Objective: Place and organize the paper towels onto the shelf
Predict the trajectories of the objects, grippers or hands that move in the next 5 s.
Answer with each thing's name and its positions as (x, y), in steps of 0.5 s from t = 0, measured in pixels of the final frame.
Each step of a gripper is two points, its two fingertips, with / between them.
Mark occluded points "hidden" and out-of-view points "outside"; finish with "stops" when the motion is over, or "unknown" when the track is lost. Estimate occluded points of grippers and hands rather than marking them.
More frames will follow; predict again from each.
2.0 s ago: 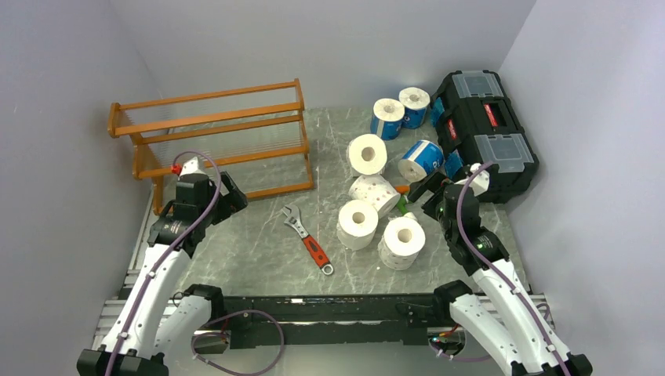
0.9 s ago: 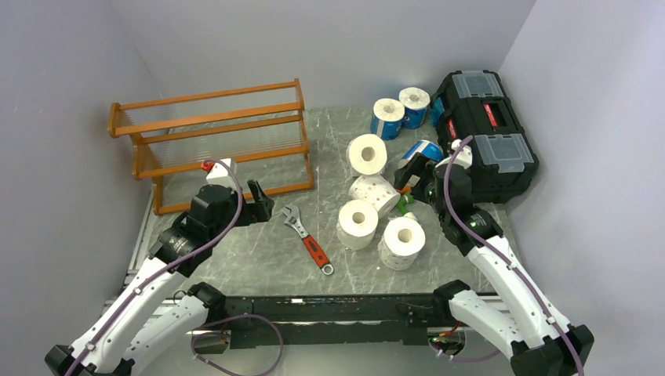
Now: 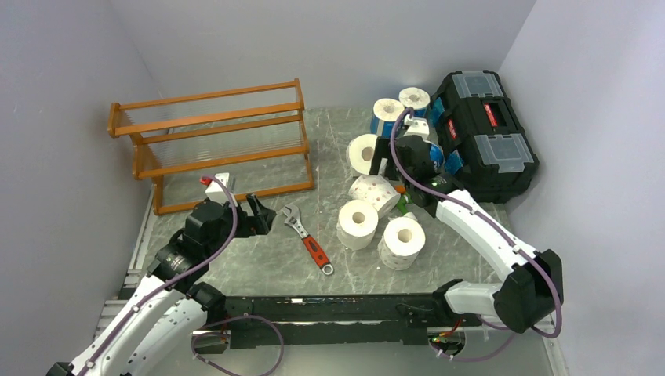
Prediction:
white dotted paper towel roll: (367, 155) (367, 155) (367, 155) (367, 155) (369, 156) (355, 168) (330, 196) (309, 234) (295, 254) (288, 259) (288, 259)
robot's left gripper: (247, 212)/(274, 211) (246, 214)/(273, 213) (246, 214)/(273, 213) (246, 214)/(273, 213) (242, 213)/(270, 211) (233, 210)/(262, 205) (227, 213)/(257, 206) (223, 216)/(253, 208) (206, 225)/(235, 210) stops
robot's right gripper: (373, 160)/(404, 164) (372, 159)/(399, 162) (373, 156)/(398, 159) (376, 155)/(389, 157) (378, 156)/(389, 158) (375, 159)/(386, 159) (336, 199)/(345, 193) (314, 227)/(323, 220) (296, 249)/(304, 241) (289, 252)/(300, 240) (286, 249)/(306, 228)

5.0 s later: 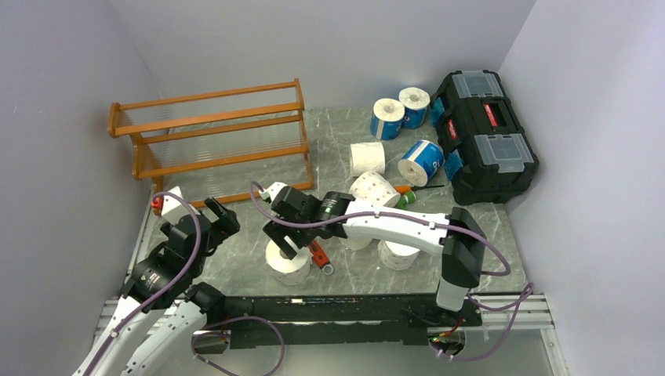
white dotted paper towel roll: (288, 259) (288, 259) (288, 259) (288, 259) (288, 259) (288, 259) (288, 259) (288, 255) (286, 238) (284, 208) (270, 188)
robot's left gripper: (205, 228)/(233, 212) (224, 225)/(251, 213) (248, 240)/(274, 233) (258, 251)/(283, 247) (260, 254)/(285, 251) (264, 253)/(284, 251) (269, 251)/(283, 250) (270, 250)/(281, 250) (267, 234)/(277, 234) (265, 205)/(275, 202) (244, 193)/(253, 184)
robot's right gripper: (285, 251)/(306, 230) (332, 204)/(360, 197) (337, 200)/(364, 195) (337, 201)/(363, 196) (338, 201)/(365, 196) (339, 202)/(366, 198) (339, 203)/(366, 198) (339, 203)/(366, 198) (340, 202)/(367, 197) (344, 199)/(371, 195) (348, 197)/(376, 195)

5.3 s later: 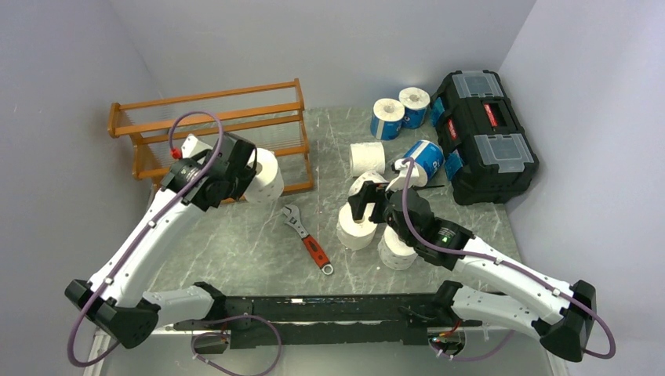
white dotted paper towel roll: (261, 176) (267, 156) (271, 147) (273, 142) stops
robot's left gripper: (243, 184)/(250, 174) (250, 163)/(256, 152) (256, 151)/(262, 141) (258, 146)/(264, 136) (259, 146)/(264, 136) (260, 146)/(269, 130) (257, 151)/(270, 131) (255, 147)/(270, 127) (243, 147)/(263, 127) (235, 163)/(265, 156) (247, 153)/(277, 158)

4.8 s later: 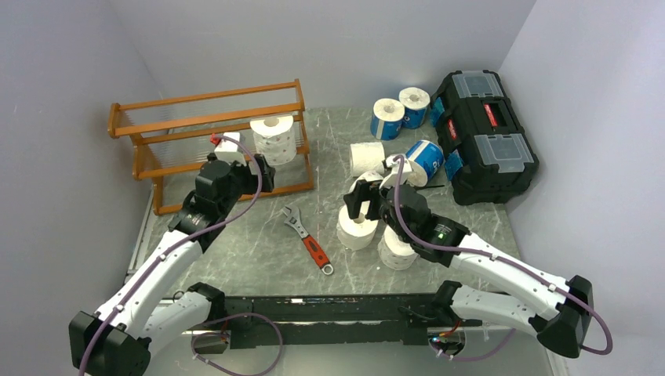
white dotted paper towel roll: (274, 140) (275, 139) (276, 138) (278, 134) (279, 126) stops
robot's left gripper: (243, 167)/(273, 168) (254, 149)/(283, 156) (260, 149)/(287, 155) (260, 143)/(287, 148) (261, 137)/(288, 141) (263, 136)/(289, 140) (264, 134)/(290, 139) (265, 133)/(291, 137) (262, 136)/(289, 140) (253, 142)/(283, 146) (256, 190)/(283, 191)

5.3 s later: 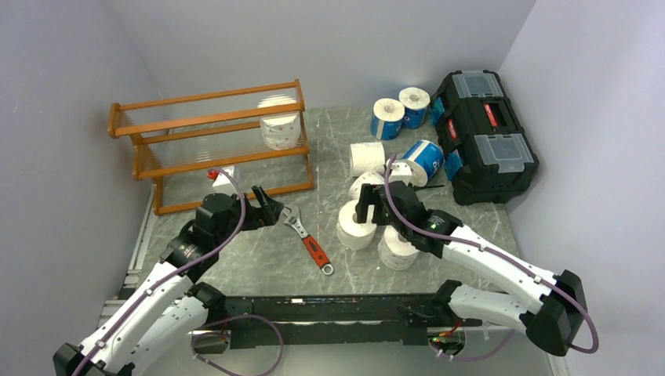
white paper towel roll: (356, 224) (356, 224) (356, 224) (356, 224) (356, 223) (355, 222) (345, 182) (329, 118) (323, 94) (326, 108) (337, 130)
robot's left gripper: (256, 208)/(282, 204) (251, 224)/(275, 217) (248, 236)/(272, 227) (248, 238)/(272, 230) (249, 239)/(273, 230) (249, 242)/(273, 233) (249, 242)/(273, 233) (250, 242)/(275, 234) (254, 239)/(279, 231) (251, 237)/(275, 229) (233, 202)/(260, 191)
robot's right gripper: (356, 207)/(384, 206) (336, 216)/(359, 208) (334, 221)/(355, 213) (336, 225)/(356, 216) (339, 224)/(352, 219) (341, 223)/(352, 219) (335, 202)/(347, 198) (330, 124)/(344, 120) (293, 88)/(307, 83) (280, 91)/(293, 85) (335, 119)/(348, 116)

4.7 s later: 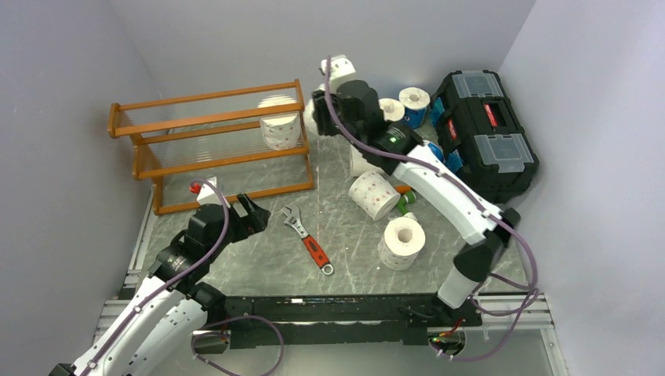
white paper towel roll: (327, 114) (338, 150) (339, 190) (338, 211) (334, 215) (334, 215) (334, 215) (334, 215) (333, 215) (330, 215) (313, 205)
robot's left gripper: (243, 221)/(268, 212) (230, 193)/(258, 183) (235, 194)/(263, 185) (238, 200)/(266, 192) (237, 200)/(265, 192) (269, 207)/(296, 202) (303, 206)/(331, 203) (308, 209)/(335, 207) (306, 210)/(328, 208) (315, 208)/(325, 207) (297, 203)/(307, 201)
robot's right gripper: (314, 114)/(326, 110) (335, 140)/(348, 136) (327, 191)/(337, 185) (325, 212)/(335, 206) (318, 217)/(341, 203) (355, 192)/(383, 188) (362, 201)/(389, 199) (365, 202)/(391, 201) stops

